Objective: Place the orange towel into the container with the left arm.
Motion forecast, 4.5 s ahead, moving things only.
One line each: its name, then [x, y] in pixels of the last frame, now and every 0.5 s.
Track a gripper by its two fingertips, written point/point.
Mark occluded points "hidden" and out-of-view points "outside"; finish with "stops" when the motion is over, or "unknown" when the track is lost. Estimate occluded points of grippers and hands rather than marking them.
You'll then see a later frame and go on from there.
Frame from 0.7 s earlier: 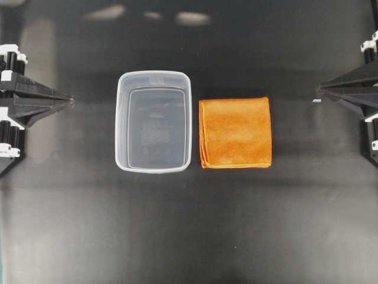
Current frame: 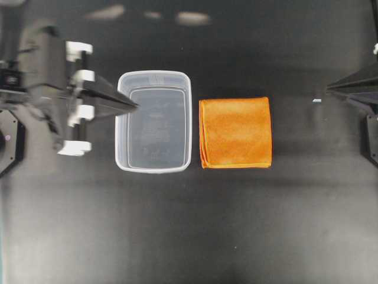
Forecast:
orange towel: [236, 133] [236, 133] [236, 133] [238, 132] [244, 130] [238, 127] [186, 120] [154, 118] [156, 124] [156, 131]
robot's left gripper: [135, 102]/[135, 107] [187, 107]/[188, 117] [225, 100]/[226, 141] [236, 112]/[236, 148] [237, 126]/[236, 146] [249, 120]/[249, 126] [162, 105]/[162, 112] [148, 111]/[147, 118] [150, 95]/[150, 135] [147, 81]/[146, 127]
robot's right gripper: [331, 94]/[330, 86] [345, 107]/[342, 59] [344, 108]/[341, 61] [345, 107]/[341, 61] [344, 108]/[341, 61] [345, 110]/[340, 64] [343, 113]/[338, 68] stops

